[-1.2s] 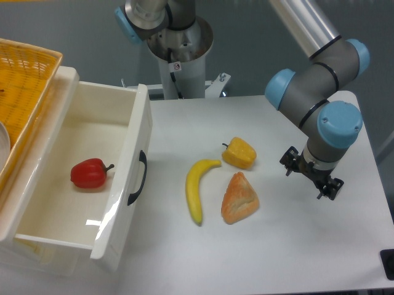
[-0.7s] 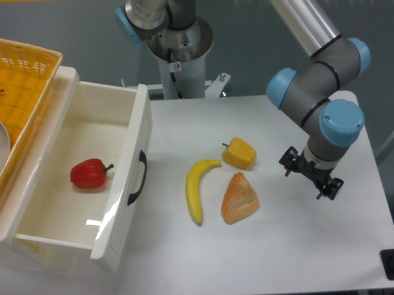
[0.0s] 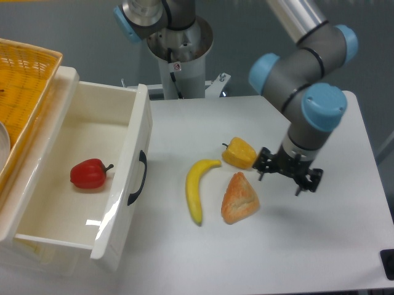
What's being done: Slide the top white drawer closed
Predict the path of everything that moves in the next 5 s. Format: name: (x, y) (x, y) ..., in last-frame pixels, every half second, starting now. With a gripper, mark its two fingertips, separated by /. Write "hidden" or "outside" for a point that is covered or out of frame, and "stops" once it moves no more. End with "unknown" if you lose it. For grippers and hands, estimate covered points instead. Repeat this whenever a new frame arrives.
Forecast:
white drawer with black handle: (86, 173) (86, 173) (86, 173) (86, 173) (86, 173) (86, 173) (85, 173) (82, 172) (75, 172) (66, 171) (57, 169)
red bell pepper: (89, 173) (89, 173) (89, 173) (89, 173) (89, 173) (89, 173) (88, 173) (86, 173) (79, 172) (69, 171) (60, 170)
gripper: (297, 192)/(263, 178) (246, 185)/(229, 180) (209, 185)/(206, 183) (183, 186)/(180, 185) (165, 187)/(161, 185) (156, 187)/(153, 185) (148, 185)/(144, 183) (145, 183)/(141, 181) (137, 182)/(133, 180) (129, 180)/(124, 178) (120, 180)/(115, 177)

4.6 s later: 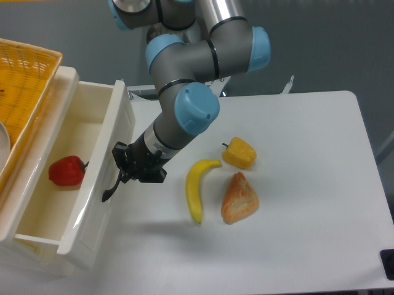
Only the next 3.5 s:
white drawer with black handle: (64, 170) (55, 169) (46, 168) (38, 167) (30, 166) (27, 165) stops
red bell pepper: (67, 171) (58, 169) (49, 168) (40, 167) hidden hidden hidden hidden
gripper: (127, 180)/(122, 178) (118, 180)/(113, 177) (108, 178)/(103, 175) (99, 177)/(93, 173) (92, 176)/(86, 173) (87, 175)/(81, 171) (102, 182)/(92, 175) (190, 187)/(172, 180)

